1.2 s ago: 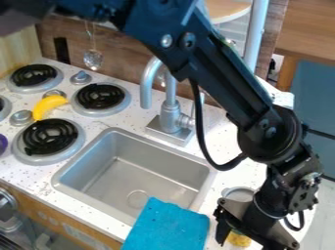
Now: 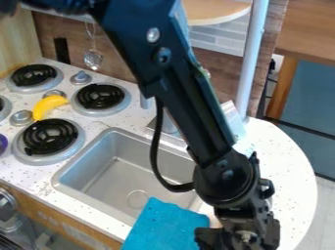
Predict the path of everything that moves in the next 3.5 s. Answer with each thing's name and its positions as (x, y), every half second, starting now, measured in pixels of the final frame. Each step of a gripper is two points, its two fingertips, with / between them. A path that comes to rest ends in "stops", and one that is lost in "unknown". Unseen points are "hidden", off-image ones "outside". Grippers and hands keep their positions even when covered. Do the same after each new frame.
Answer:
can with yellow label: hidden (238, 216) (240, 211) (251, 201) (263, 190) (272, 182) (276, 177) (279, 173)
black robot gripper: (207, 248)/(251, 248) (220, 248)/(262, 248) (224, 240)/(262, 248) (233, 231)/(269, 246) (246, 221)/(281, 236) (254, 212)/(288, 227) (241, 213)/(276, 228) (229, 214)/(265, 229)

